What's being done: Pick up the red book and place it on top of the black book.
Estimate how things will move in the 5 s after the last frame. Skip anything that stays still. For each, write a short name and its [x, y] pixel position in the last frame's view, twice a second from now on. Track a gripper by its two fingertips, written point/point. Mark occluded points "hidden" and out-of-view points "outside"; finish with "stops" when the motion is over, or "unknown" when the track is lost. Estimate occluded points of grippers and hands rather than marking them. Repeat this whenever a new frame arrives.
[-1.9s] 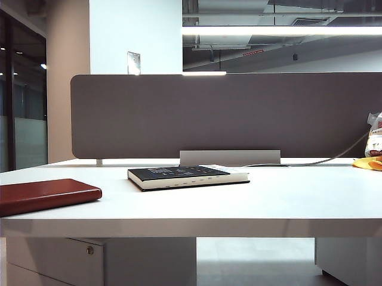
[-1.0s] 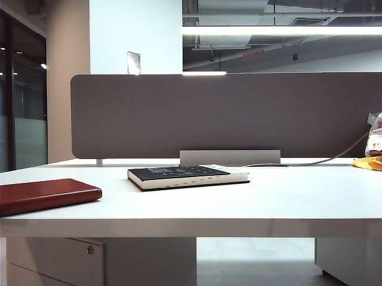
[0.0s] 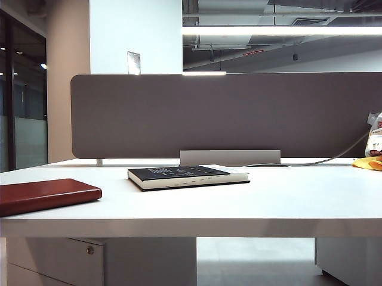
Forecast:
robot's right gripper: [350, 7]/[350, 7] [312, 4]/[312, 4] [293, 19]/[293, 19] [293, 16]/[293, 16] [294, 17]/[294, 17] [296, 22]/[296, 22] stops

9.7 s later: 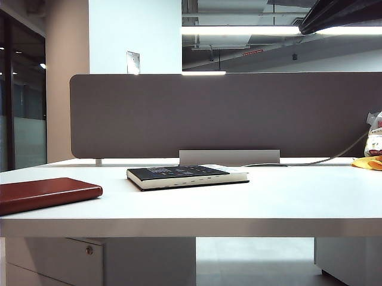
red book: [35, 195] [37, 192] [40, 189] [47, 181] [67, 161] [100, 126] [132, 132] [160, 144] [175, 153] [185, 161] [188, 162]
robot's left gripper: outside outside outside outside [2, 160]/[4, 154] [45, 119]/[46, 113] [93, 129]/[95, 123] [121, 135]/[122, 130] [149, 143]/[151, 139] [149, 157]/[151, 153] [157, 157]/[159, 153]
robot's right gripper: [301, 27]/[301, 27] [301, 28]/[301, 28] [301, 28]/[301, 28] [302, 29]/[302, 29] [303, 30]/[303, 30] [304, 33]/[304, 33] [306, 35]/[306, 35] [309, 38]/[309, 38] [312, 42]/[312, 42] stops

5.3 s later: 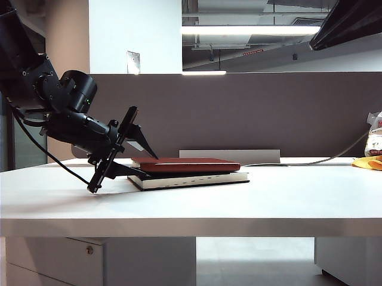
robot's left gripper: [150, 176]/[157, 160] [148, 179]/[161, 153] [120, 179]/[137, 155] [112, 134]/[126, 118] [92, 103]/[95, 101] [56, 81]/[56, 80] [25, 69]/[26, 69] [2, 66]/[3, 66] outside outside outside
robot's right gripper: [313, 43]/[313, 43] [313, 44]/[313, 44] [313, 44]/[313, 44] [313, 45]/[313, 45] [335, 48]/[335, 48] outside outside outside outside outside outside

